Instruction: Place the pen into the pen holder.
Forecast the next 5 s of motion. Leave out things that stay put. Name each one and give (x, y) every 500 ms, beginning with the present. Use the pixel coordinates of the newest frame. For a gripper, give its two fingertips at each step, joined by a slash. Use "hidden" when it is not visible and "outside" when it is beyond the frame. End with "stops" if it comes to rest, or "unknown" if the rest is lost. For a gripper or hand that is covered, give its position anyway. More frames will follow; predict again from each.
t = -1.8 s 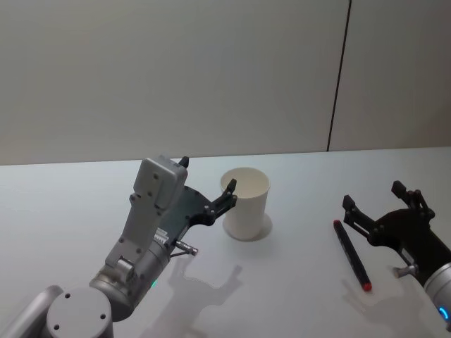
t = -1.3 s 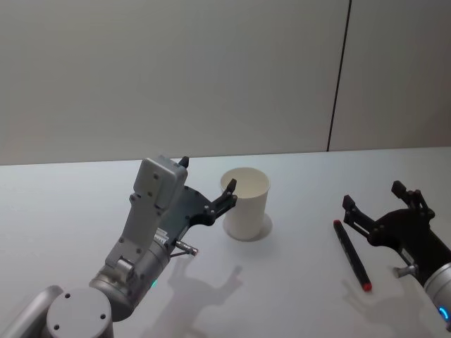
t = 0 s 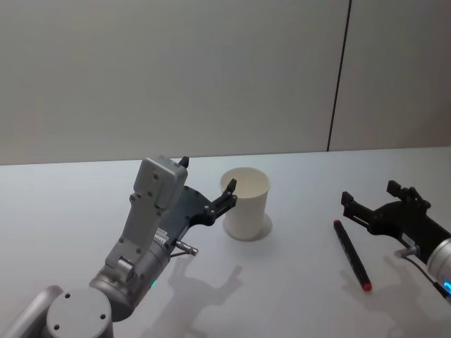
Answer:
black marker with red ends: (352, 255) (352, 255) (352, 255) (352, 255) (352, 255) (352, 255) (352, 255) (352, 255) (352, 255) (356, 253) (361, 247)
robot's right gripper: (345, 199)/(388, 186) (341, 202)/(383, 193) (333, 206)/(374, 197) (329, 210)/(370, 202) (329, 219)/(369, 213) (328, 223)/(367, 217) (324, 225)/(362, 218) (323, 226)/(358, 218) (329, 228)/(349, 224) (340, 232)/(346, 230) (340, 225)/(347, 223)

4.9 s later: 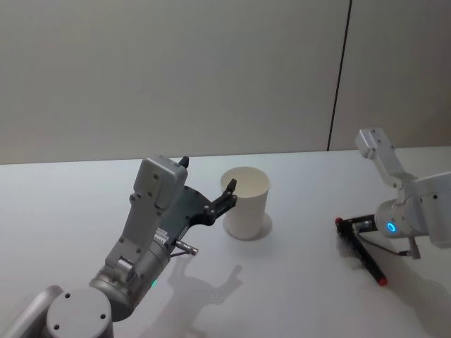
black marker with red ends: (362, 251) (358, 229) (356, 205) (354, 181) (348, 158) (325, 139) (303, 122) (280, 118) (261, 119) (247, 150) (235, 192)
robot's right gripper: (341, 228)/(347, 227) (338, 206)/(345, 204) (337, 178)/(343, 176) (337, 152)/(344, 149) (335, 128)/(342, 125) (322, 110)/(330, 106) (289, 94)/(296, 90) (269, 87)/(275, 83) (255, 90)/(262, 87) (242, 98)/(255, 91) (232, 105)/(261, 90)

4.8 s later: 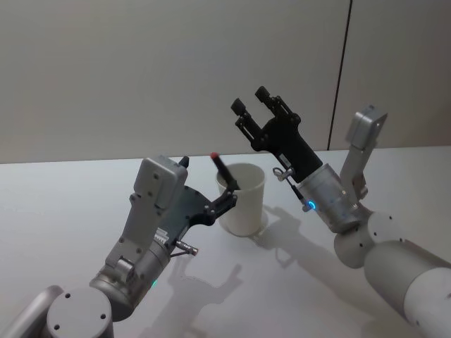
robot's left gripper: (185, 162)/(230, 185) (185, 162)/(230, 185) (185, 162)/(230, 185) (185, 162)/(230, 185) (185, 162)/(230, 185) (185, 162)/(230, 185) (185, 162)/(230, 185) (185, 163)/(230, 185) (176, 166)/(221, 186) (157, 181)/(202, 198) (138, 214)/(183, 228)
robot's right gripper: (235, 102)/(257, 91) (235, 109)/(269, 91) (253, 111)/(287, 95) (270, 118)/(304, 104) (288, 139)/(323, 125) (309, 167)/(344, 151) (319, 187)/(355, 170) (323, 195)/(359, 177) stops

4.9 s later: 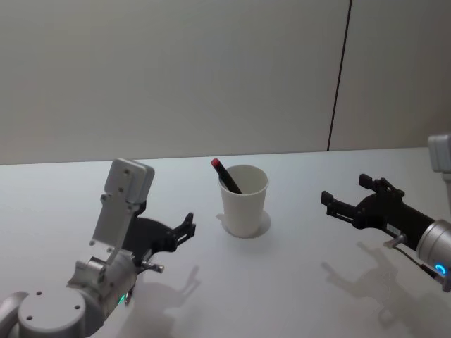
robot's left gripper: (142, 206)/(187, 221) (125, 239)/(170, 251) (121, 237)/(166, 249) (114, 238)/(159, 250) (112, 246)/(157, 257) (114, 256)/(158, 265) (112, 261)/(157, 268) (112, 264)/(150, 269) (121, 273)/(139, 275) (126, 277)/(133, 278) (124, 273)/(130, 274)

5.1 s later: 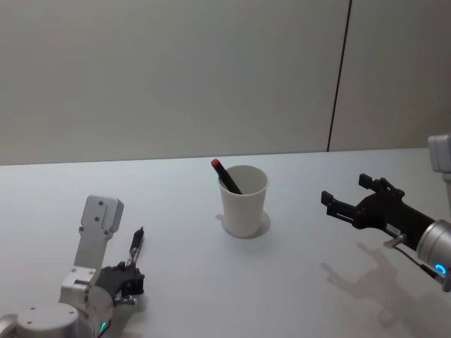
clear pen with black grip: (131, 261) (126, 227) (128, 187) (160, 163) (191, 139) (221, 131) (248, 148) (275, 165) (290, 176) (295, 182) (301, 189)
robot's left gripper: (123, 270)/(130, 270) (115, 239)/(122, 240) (119, 199)/(126, 200) (142, 158)/(149, 161) (175, 143)/(182, 146) (205, 142)/(211, 146) (234, 152)/(239, 158) (257, 173)/(262, 180) (272, 193)/(276, 200) (277, 199)/(281, 207) (278, 201)/(282, 208)

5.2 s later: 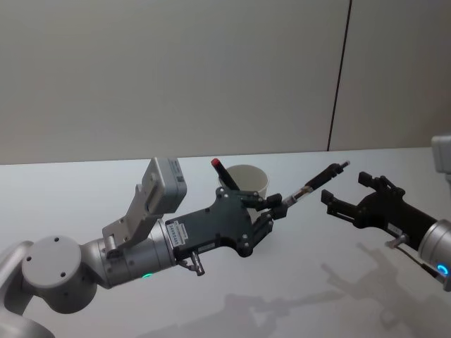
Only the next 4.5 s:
robot's right gripper: (324, 197)/(359, 178) (334, 198)/(369, 177) (347, 213)/(380, 186) (355, 226)/(387, 197) (361, 218)/(391, 194) (347, 207)/(376, 190) (329, 198)/(360, 186) (317, 191)/(348, 182) (312, 184)/(340, 177) (317, 175)/(332, 171)

